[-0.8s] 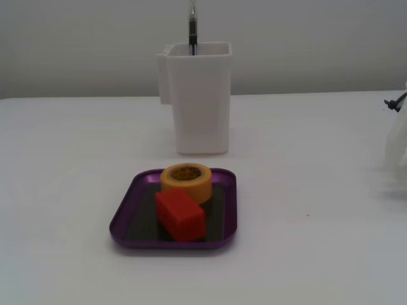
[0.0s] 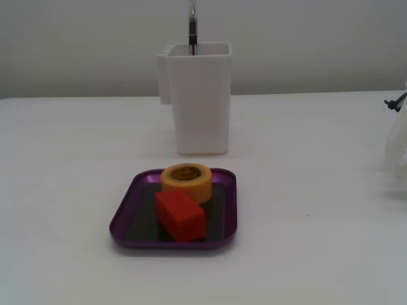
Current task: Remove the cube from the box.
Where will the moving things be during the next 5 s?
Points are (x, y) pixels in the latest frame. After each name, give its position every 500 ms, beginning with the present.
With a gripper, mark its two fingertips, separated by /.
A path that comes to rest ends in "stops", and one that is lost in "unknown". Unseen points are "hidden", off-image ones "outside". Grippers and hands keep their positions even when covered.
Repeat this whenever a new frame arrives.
red block: (181, 215) (181, 215) (181, 215) (181, 215) (182, 215) (186, 215) (191, 215) (190, 154) (235, 64) (311, 142) (333, 188)
white robot gripper: (387, 169)/(399, 182) (359, 112)/(373, 127) (320, 92)/(341, 107) (271, 97)/(307, 109) (231, 119)/(275, 127) (202, 166)/(247, 169) (172, 213)/(220, 211) (162, 162)/(211, 161) (207, 73)/(254, 74) (287, 153)/(330, 150) (310, 196)/(352, 193)

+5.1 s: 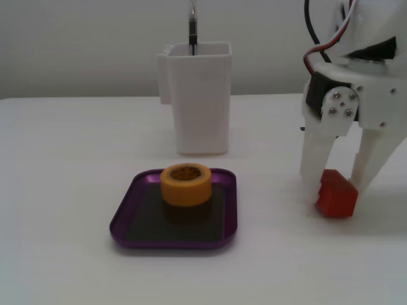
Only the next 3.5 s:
red block: (335, 193) (327, 195) (321, 196) stops
white robot gripper: (312, 200)/(354, 198) (302, 154)/(345, 157) (301, 119)/(344, 127) (331, 134)/(369, 146) (361, 149)/(395, 165) (376, 157)/(396, 168) (382, 160)/(391, 167) (380, 159)/(389, 166)

